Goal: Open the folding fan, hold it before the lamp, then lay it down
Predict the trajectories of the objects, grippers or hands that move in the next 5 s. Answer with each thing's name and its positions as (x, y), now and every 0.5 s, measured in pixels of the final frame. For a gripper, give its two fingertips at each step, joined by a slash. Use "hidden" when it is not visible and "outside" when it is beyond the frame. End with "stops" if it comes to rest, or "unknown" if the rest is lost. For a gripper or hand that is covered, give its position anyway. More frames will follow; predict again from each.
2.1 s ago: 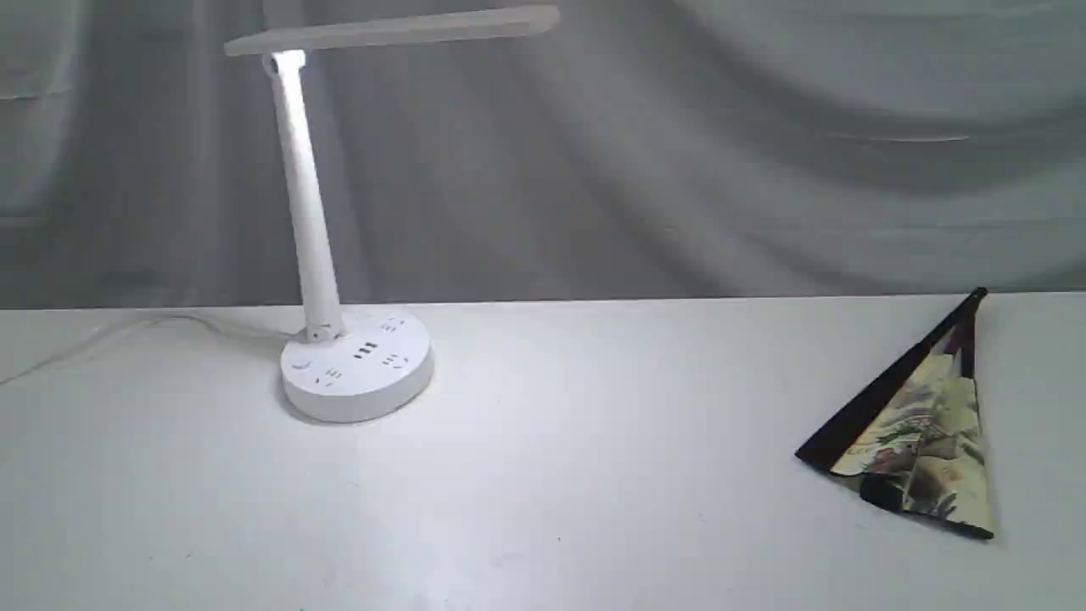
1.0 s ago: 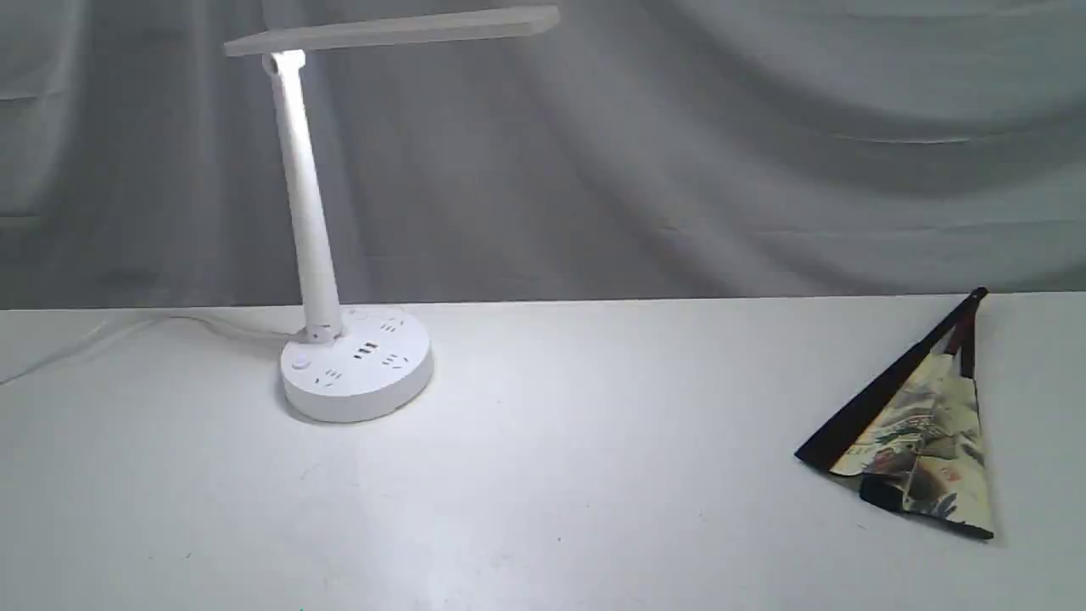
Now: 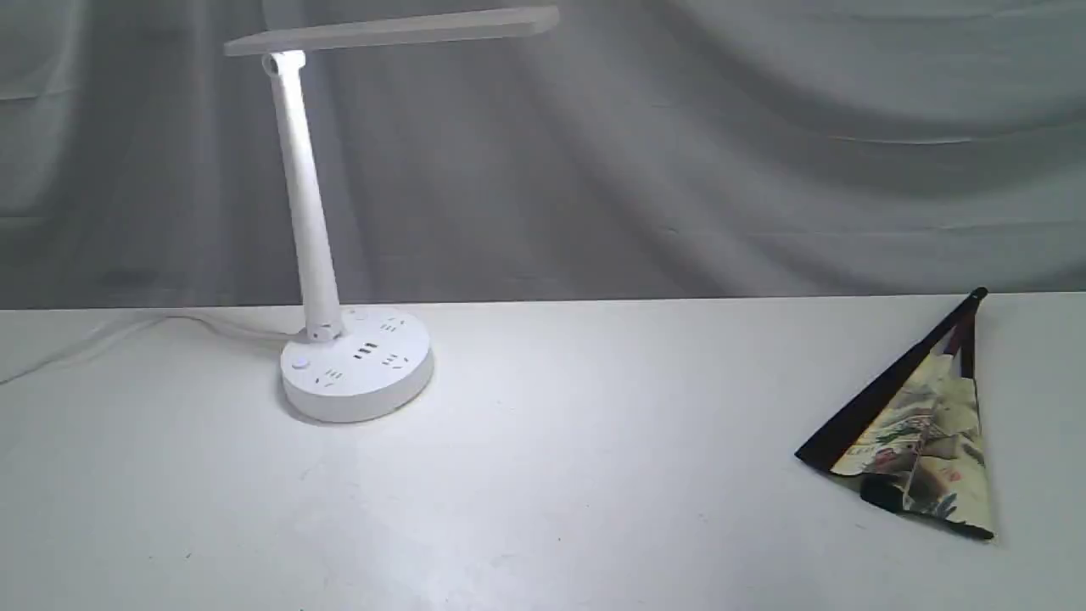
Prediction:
painted folding fan: (916, 434) (916, 434) (916, 434) (916, 434) (916, 434) (915, 436) (903, 451) (875, 479) (820, 511) (778, 526) (738, 536)
robot's left gripper: outside outside (7, 365)/(52, 363) (107, 397)/(145, 395) stops
robot's right gripper: outside (1040, 344)/outside (942, 349)/(1008, 348) (866, 364)/(949, 369) (863, 415)/(938, 421) (881, 441)/(957, 452) (874, 469)/(937, 459) (864, 538)/(900, 509) (863, 601)/(866, 556) (842, 586)/(825, 533) (805, 560)/(788, 508)

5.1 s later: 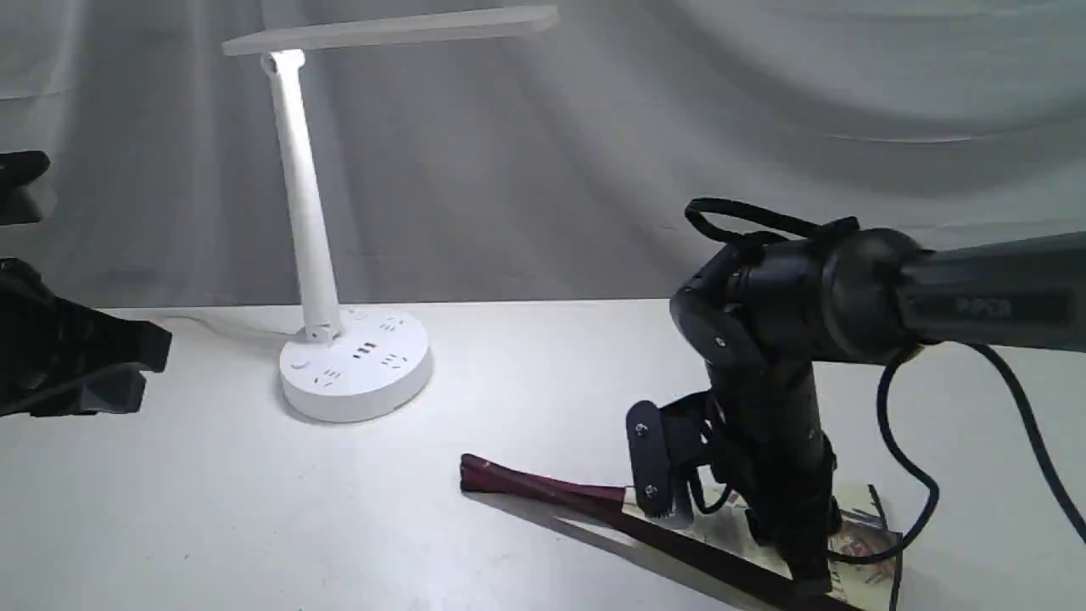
robot's left gripper: (110, 396)/(147, 394) (201, 435)/(264, 456) (333, 422)/(382, 471) (433, 409)/(469, 459) (488, 341)/(526, 359) (529, 352)/(529, 352) (541, 361)/(541, 361) (561, 417)/(561, 417) (558, 463)/(558, 463) (557, 500)/(557, 500) (561, 542)/(561, 542)
robot's right gripper: (800, 559)/(785, 499) (830, 592)/(851, 519) (759, 569)/(829, 554) (687, 592)/(760, 604) (707, 574)/(763, 582) (760, 546)/(772, 547) (780, 546)/(780, 546) (794, 565)/(794, 565) (794, 561)/(794, 561) (787, 523)/(787, 523) (788, 518)/(788, 518)

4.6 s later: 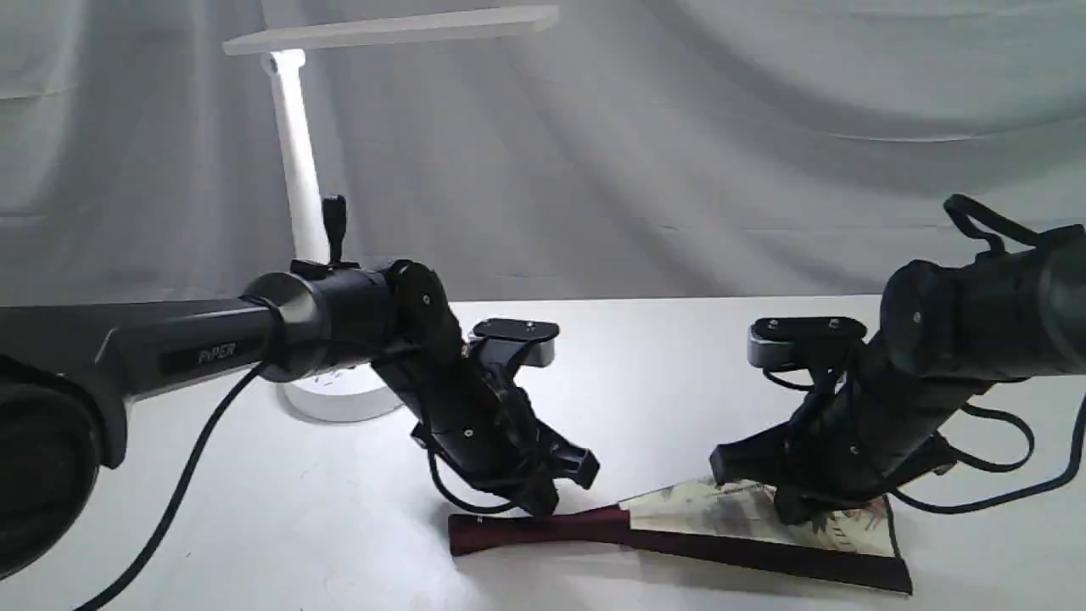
painted folding fan: (730, 530) (735, 535) (739, 529) (749, 513) (745, 498) (723, 492) (715, 489) stops
robot's left gripper: (555, 512)/(555, 512) (561, 541)/(561, 541) (559, 561)/(559, 561) (574, 588)/(574, 588) outside (660, 606)/(660, 606) (589, 525)/(589, 525) (496, 529)/(496, 529) (359, 545)/(359, 545) (327, 509)/(328, 509) (330, 506)/(330, 506)
robot's right gripper: (785, 513)/(785, 513) (797, 538)/(797, 538) (810, 559)/(810, 559) (794, 512)/(794, 512) (776, 482)/(776, 482) (741, 418)/(741, 418) (749, 413)/(749, 413) (788, 482)/(788, 482) (790, 564)/(790, 564) (729, 535)/(781, 560) (719, 506)/(774, 544)

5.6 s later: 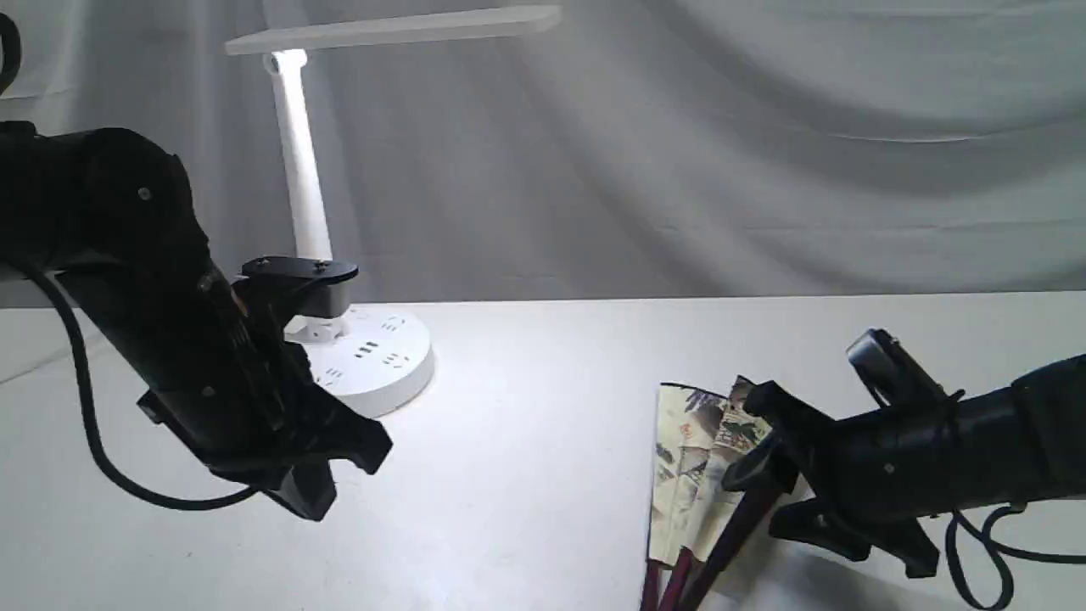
painted folding fan: (714, 489) (714, 489) (714, 489) (714, 489) (705, 486) (697, 484) (670, 463) (719, 402) (721, 389) stops
robot's left gripper: (331, 506)/(331, 506) (333, 504)/(333, 504) (336, 500)/(336, 500) (337, 499)/(337, 499) (337, 499)/(337, 499) (337, 499)/(337, 499) (340, 490)/(340, 490) (369, 410)/(369, 410) (384, 368)/(387, 369) (401, 305)/(405, 306) (454, 286)/(454, 286)
robot's right gripper: (725, 479)/(770, 523) (706, 494)/(744, 543) (708, 486)/(746, 534) (704, 480)/(741, 529) (682, 493)/(708, 537) (679, 507)/(686, 517) (673, 482)/(675, 488) (723, 414)/(725, 420) (726, 395)/(728, 401) (726, 397)/(728, 402) (725, 404)/(727, 409)

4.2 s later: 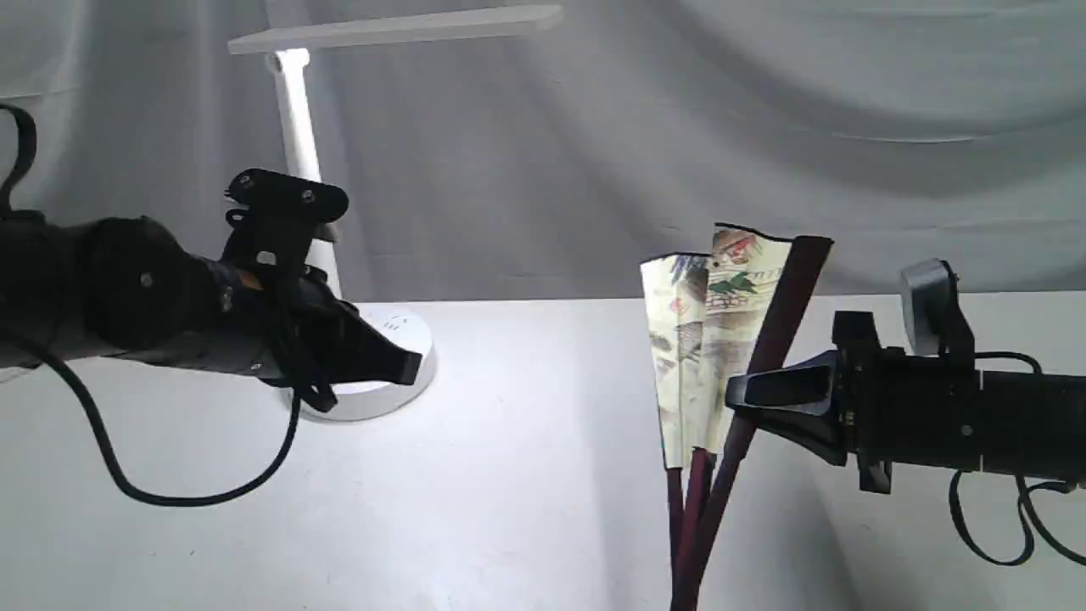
painted folding fan: (721, 384) (719, 384) (717, 384) (708, 383) (695, 381) (682, 379) (660, 384) (658, 384) (657, 385) (655, 386) (646, 361)
robot's left gripper: (373, 349)/(377, 350) (439, 311)/(441, 312) (503, 285)/(503, 285) (533, 338)/(543, 337) (563, 374)/(585, 342) (605, 394)/(615, 358) (622, 392)/(631, 357) (624, 383)/(628, 370) (624, 385)/(627, 372) (619, 394)/(627, 370) (612, 340)/(613, 337)
robot's right gripper: (726, 396)/(728, 402) (725, 401)/(727, 406) (725, 404)/(727, 409) (725, 404)/(727, 409) (723, 406)/(725, 411) (691, 410)/(693, 414) (665, 410)/(667, 414) (665, 410)/(667, 414) (665, 410)/(667, 414) (664, 416)/(667, 420) (664, 379)/(666, 383)

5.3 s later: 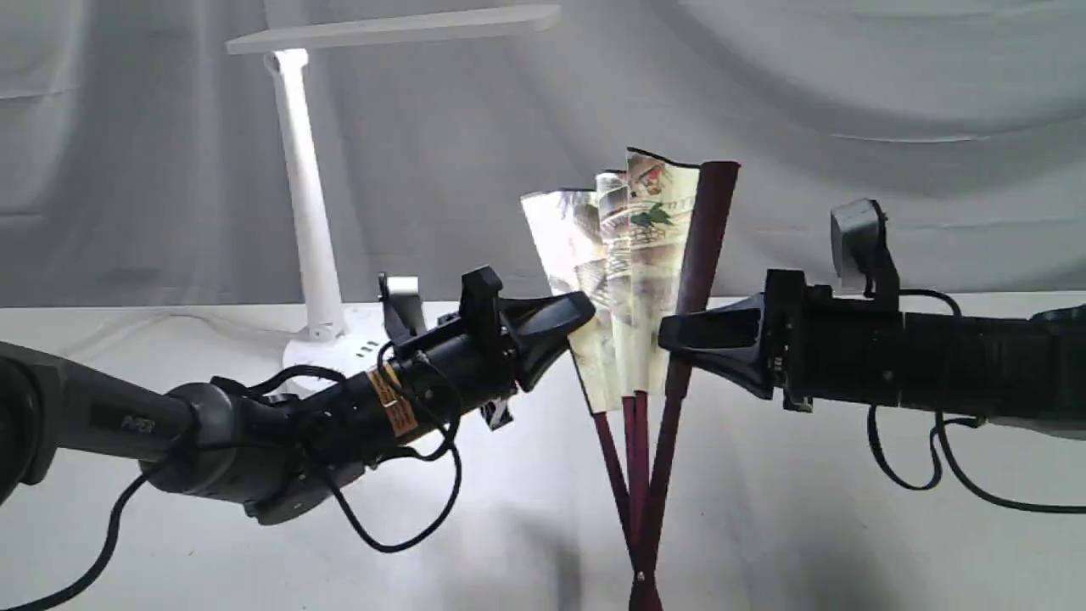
painted folding fan: (633, 329) (645, 302) (669, 268) (716, 235) (757, 222) (764, 223) (742, 226) (721, 229) (656, 224) (590, 218) (546, 182)
robot's left gripper: (593, 308)/(593, 305) (567, 281)/(567, 278) (540, 264)/(540, 260) (537, 253)/(536, 250) (542, 254)/(541, 250) (554, 259)/(553, 255) (551, 274)/(550, 270) (508, 276)/(507, 272) (447, 269)/(445, 265) (371, 275)/(369, 270) (326, 245)/(323, 240)
robot's right gripper: (659, 336)/(661, 340) (676, 301)/(678, 305) (779, 276)/(781, 282) (865, 258)/(865, 267) (970, 256)/(969, 265) (995, 265)/(994, 275) (996, 263)/(995, 273) (952, 256)/(951, 266) (895, 252)/(894, 264) (837, 246)/(836, 258) (810, 196)/(809, 208)

